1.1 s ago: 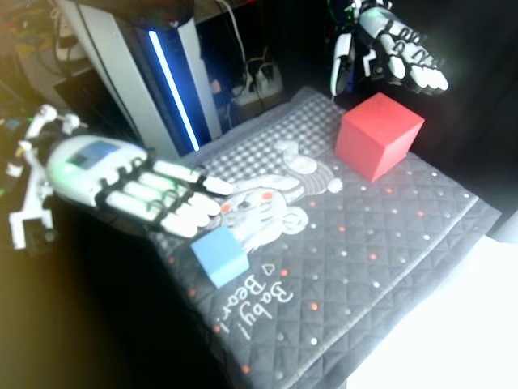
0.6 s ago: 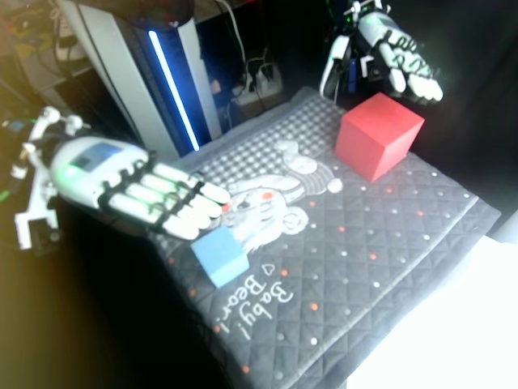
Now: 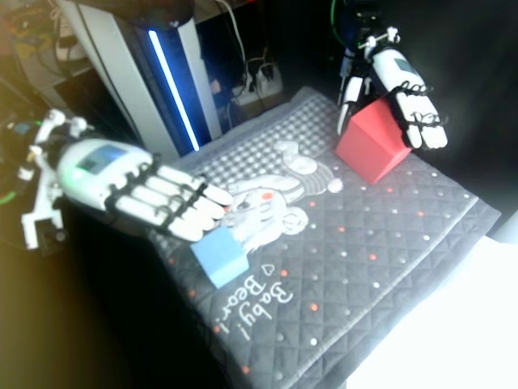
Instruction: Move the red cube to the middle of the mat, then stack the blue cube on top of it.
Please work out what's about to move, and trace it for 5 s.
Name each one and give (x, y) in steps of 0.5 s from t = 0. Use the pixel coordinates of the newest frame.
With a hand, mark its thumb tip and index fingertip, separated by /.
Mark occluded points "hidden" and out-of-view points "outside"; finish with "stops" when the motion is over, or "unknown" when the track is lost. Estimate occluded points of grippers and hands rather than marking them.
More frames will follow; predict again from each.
red cube: (375, 140) (362, 132) (343, 126) (293, 171) (288, 174) stops
blue cube: (220, 256) (220, 256) (220, 256) (220, 256) (220, 256) (220, 256) (220, 256) (220, 256) (220, 253) (225, 222) (245, 172)
left robot hand: (178, 190)/(232, 201) (178, 190)/(232, 203) (179, 191)/(233, 203) (178, 194)/(231, 208) (179, 194)/(232, 207) (180, 204)/(236, 221) (182, 214)/(240, 235) (197, 229)/(246, 255) (205, 231)/(248, 258) (210, 203)/(255, 215) (228, 153)/(276, 148)
right robot hand: (339, 134)/(417, 147) (326, 126)/(382, 145) (307, 92)/(350, 124) (261, 140)/(288, 195) (244, 153)/(281, 203) (271, 120)/(345, 149) (299, 86)/(408, 94) (325, 80)/(439, 71) (330, 77)/(446, 64) stops

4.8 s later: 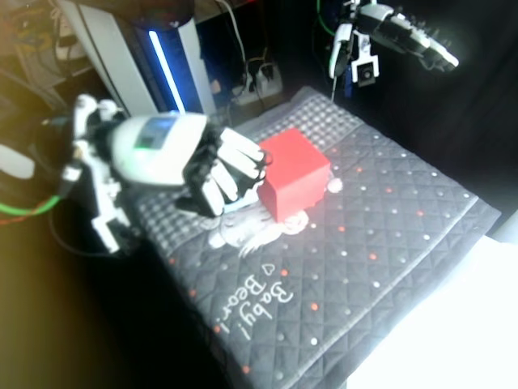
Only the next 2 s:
blue cube: (232, 184) (264, 154) (295, 151) (310, 152) (312, 152)
left robot hand: (216, 165)/(265, 162) (246, 135)/(292, 126) (279, 133)/(325, 120) (291, 132)/(356, 108) (281, 127)/(359, 95)
right robot hand: (332, 77)/(448, 64) (333, 77)/(450, 65) (337, 80)/(451, 69) (342, 82)/(453, 70) (344, 82)/(454, 68)

